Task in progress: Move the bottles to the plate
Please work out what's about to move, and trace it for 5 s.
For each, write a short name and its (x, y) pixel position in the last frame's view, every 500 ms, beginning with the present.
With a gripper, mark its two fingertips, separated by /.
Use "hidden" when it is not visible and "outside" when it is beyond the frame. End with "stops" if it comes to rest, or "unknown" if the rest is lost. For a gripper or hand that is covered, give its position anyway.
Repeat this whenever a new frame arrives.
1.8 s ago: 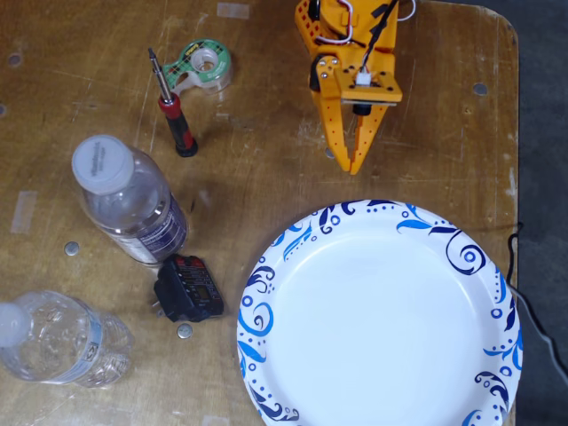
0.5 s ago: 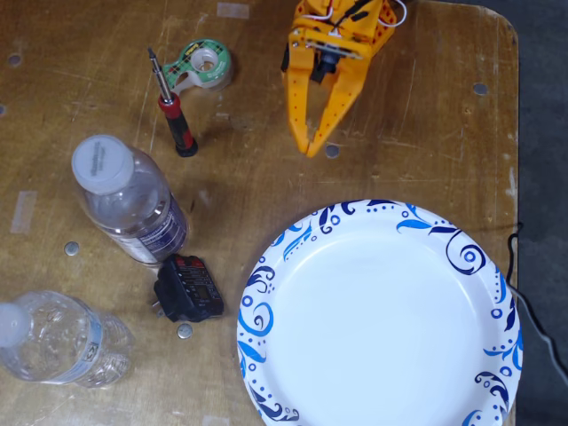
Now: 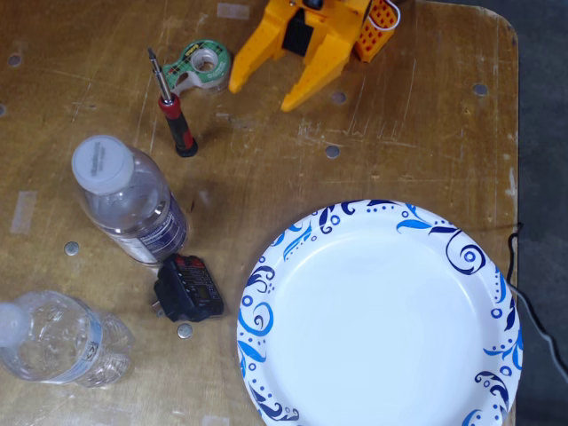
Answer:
vitamin water bottle with purple label: (131, 201) (131, 201) (131, 201) (131, 201) (131, 201) (131, 201) (131, 201) (131, 201) (131, 202) (129, 199) (169, 185)
black power adapter: (188, 289) (188, 289) (188, 289) (188, 289) (188, 289) (188, 289) (188, 289) (188, 289) (188, 289) (188, 289) (188, 305)
gripper: (280, 95)/(249, 91) (259, 121)/(218, 115) (205, 156)/(164, 143) (183, 172)/(137, 155) (143, 164)/(103, 142) (140, 185)/(96, 159) (136, 191)/(91, 165) (116, 195)/(73, 168) (114, 198)/(83, 179) (96, 185)/(75, 170) (96, 186)/(73, 171)

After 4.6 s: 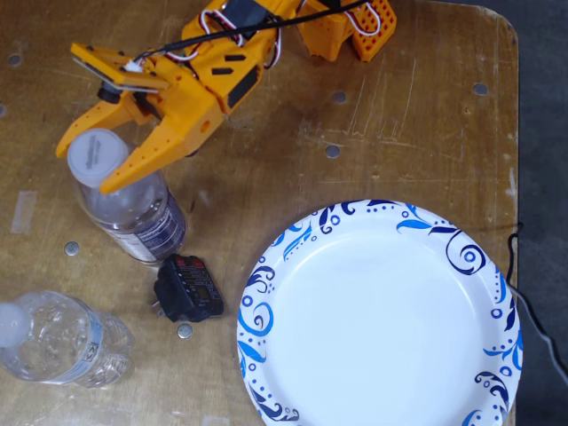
vitamin water bottle with purple label: (128, 198) (180, 182) (232, 166) (284, 160) (335, 192) (387, 223) (413, 236) (420, 235) (427, 250) (422, 260) (417, 258)
black power adapter: (188, 289) (188, 309) (188, 328) (188, 343) (188, 341) stops
gripper: (96, 185)/(75, 170) (99, 187)/(73, 173) (155, 153)/(122, 143) (303, 121)/(260, 124) (443, 225)/(396, 235) (449, 230)/(407, 239) (467, 218)/(426, 229) (469, 217)/(427, 229) (480, 249)/(438, 258) (481, 263)/(438, 272) (471, 265)/(425, 273)

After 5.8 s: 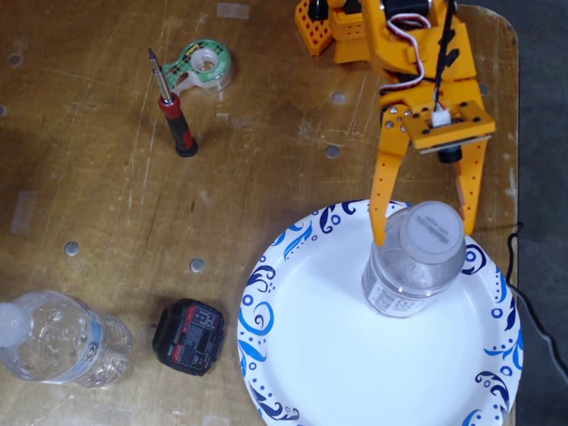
gripper: (464, 238)/(411, 249) (480, 232)/(416, 249) (486, 193)/(410, 223) (300, 119)/(227, 125) (185, 202)/(124, 188) (93, 288)/(43, 262) (57, 325)/(9, 297) (37, 329)/outside (30, 352)/outside (35, 358)/(2, 334) (32, 356)/(4, 335)

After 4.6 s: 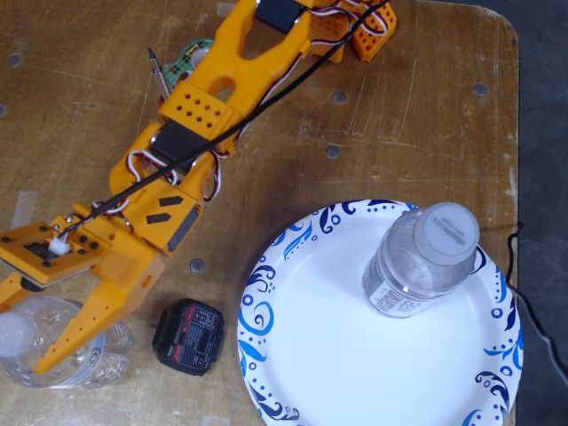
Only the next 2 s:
gripper: (35, 358)/(5, 336) (24, 351)/outside (17, 346)/outside (20, 348)/(2, 335) outside

